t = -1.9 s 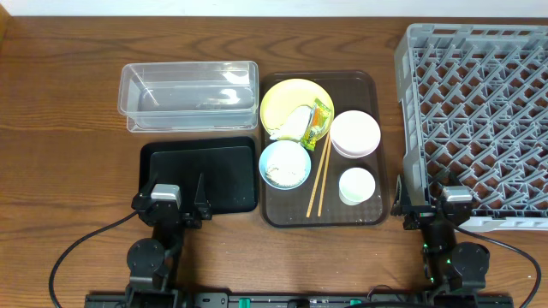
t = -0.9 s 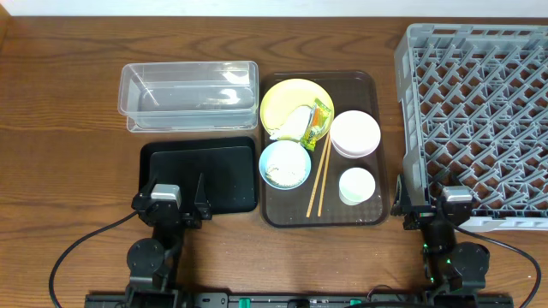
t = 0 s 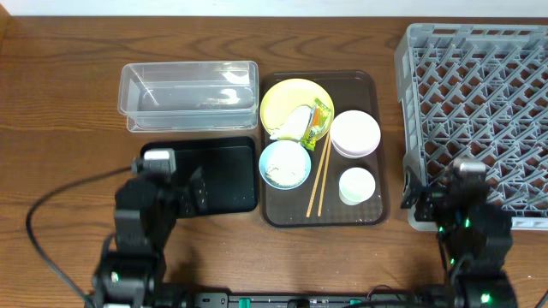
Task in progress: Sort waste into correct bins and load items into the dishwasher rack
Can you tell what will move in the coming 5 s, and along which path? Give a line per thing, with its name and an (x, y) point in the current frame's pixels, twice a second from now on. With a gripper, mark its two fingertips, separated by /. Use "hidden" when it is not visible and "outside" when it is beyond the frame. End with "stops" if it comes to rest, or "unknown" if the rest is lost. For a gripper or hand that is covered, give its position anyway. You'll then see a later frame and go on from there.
green snack wrapper: (316, 124) (316, 124) (316, 124) (316, 124) (299, 108) (283, 92) (266, 75) (247, 91) (228, 106) (220, 112) (220, 112)
crumpled white napkin: (293, 124) (293, 124) (293, 124) (293, 124) (293, 124) (293, 124) (293, 124) (293, 124) (293, 124) (293, 124) (296, 101)
robot's left gripper: (157, 170)/(200, 170) (173, 170)/(214, 170) (199, 113)/(237, 116) (274, 89)/(306, 103) (300, 120)/(321, 131) (307, 127)/(307, 127) (252, 85)/(252, 85) (208, 90)/(225, 79) (272, 91)/(295, 98) (284, 110)/(306, 121) (295, 107)/(297, 108)
robot's right gripper: (408, 169)/(456, 170) (404, 157)/(451, 160) stops

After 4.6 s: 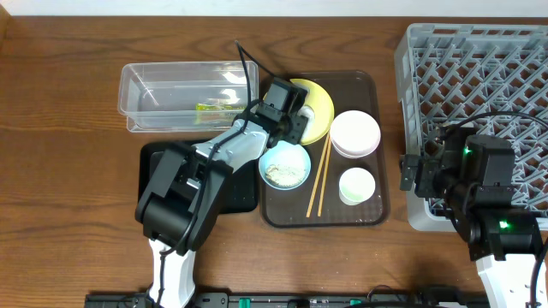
crumpled white napkin: (293, 124) (297, 96) hidden hidden (220, 96) stops
light blue bowl: (284, 164) (284, 164) (284, 164) (284, 164) (284, 164) (284, 164) (284, 164) (279, 162) (235, 162) (223, 180) (228, 181)
rice leftovers: (284, 169) (284, 169) (284, 169) (284, 169) (284, 169) (284, 169) hidden hidden (230, 167) (208, 192) (210, 194)
robot's left gripper: (285, 115)/(304, 124) (293, 97)/(294, 97) (217, 79)/(227, 75) (207, 109)/(239, 101) (276, 139)/(307, 143) (297, 160)/(315, 164) (306, 170)/(309, 170) (303, 163)/(304, 163) (255, 153)/(256, 153) (232, 168)/(232, 167) (231, 173)/(234, 169)

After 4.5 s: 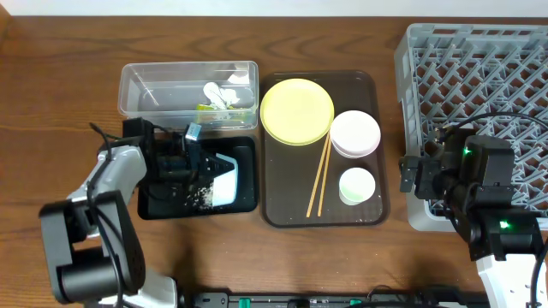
light blue bowl: (223, 180) (228, 181) (233, 183) (239, 185) (242, 180) (244, 174) (235, 167) (232, 164) (231, 164) (230, 163) (234, 158)
rice leftovers: (208, 192) (210, 194) (212, 195) (214, 196) (216, 193) (219, 190) stops
robot's left gripper: (232, 168)/(232, 167) (231, 173)/(234, 169) (242, 174)/(243, 173) (243, 174)/(244, 173) (249, 175)/(249, 175) (245, 167)/(245, 167) (223, 152)/(222, 151) (220, 150)/(220, 150) (219, 148)/(219, 147) (217, 146)/(217, 145) (219, 143)/(219, 143)

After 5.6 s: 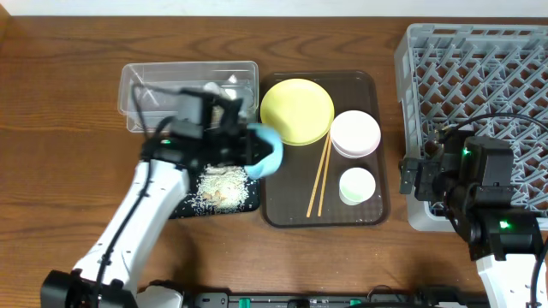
light blue bowl: (261, 151) (289, 101) (291, 105) stops
white cup: (356, 186) (356, 186) (356, 186) (356, 186) (356, 186) (346, 178) (322, 138) (322, 130) (331, 142) (332, 148) (340, 142)
robot's left gripper: (272, 147)/(272, 147) (306, 109)/(307, 110) (300, 118)/(312, 123) (311, 151)/(325, 155) (331, 172)/(346, 180) (331, 177)/(337, 180) (319, 156)/(320, 156) (308, 127)/(308, 127) (325, 147)/(325, 147) (325, 150)/(326, 150) (316, 149)/(324, 146)
robot's right gripper: (401, 163)/(447, 165) (401, 163)/(447, 165) (401, 163)/(447, 165) (401, 163)/(447, 165) (401, 164)/(447, 166) (401, 166)/(447, 168) (401, 160)/(447, 161) (344, 184)/(363, 159) (338, 174)/(346, 140) (339, 169)/(343, 140) (341, 157)/(350, 135)

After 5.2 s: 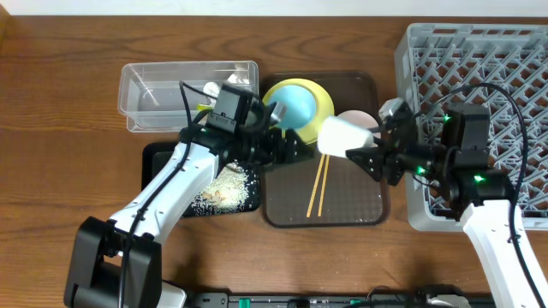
white cup: (345, 138) (437, 135) (489, 165) (491, 173) (491, 172) (493, 171) (494, 171) (494, 171) hidden hidden hidden
pale pink bowl: (355, 134) (355, 134) (355, 134) (355, 134) (355, 134) (355, 134) (356, 132) (377, 102) (455, 25) (468, 29) (463, 46)
robot's left gripper: (292, 160)/(312, 155) (216, 153)/(254, 153) (205, 150)/(244, 149) (205, 150)/(245, 150) (203, 155)/(244, 155) stops
robot's right gripper: (349, 151)/(363, 136) (437, 144)/(464, 146) (495, 164)/(519, 176) (480, 156)/(517, 179) (463, 113)/(486, 125) (371, 119)/(395, 118) (377, 133)/(380, 133) (403, 97)/(403, 97) (502, 20)/(502, 20) (495, 26)/(495, 26) (476, 45)/(476, 45)

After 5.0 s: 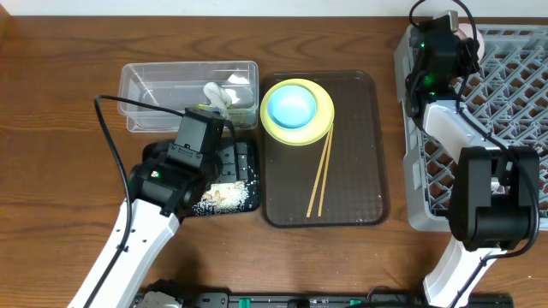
light blue bowl: (292, 107) (292, 107) (292, 107) (292, 107) (292, 108) (337, 91) (449, 48) hidden (518, 51) (514, 57) (493, 60)
pale pink bowl: (463, 46) (447, 53) (431, 72) stops
robot's right gripper: (476, 45)/(476, 45) (458, 65)/(463, 64) (408, 69)/(436, 66) (327, 89)/(347, 88) (304, 109)/(308, 109) (342, 87)/(342, 87) (486, 42)/(486, 42) outside (534, 41)/(534, 41) (528, 47)/(528, 47) (494, 52)/(501, 51)

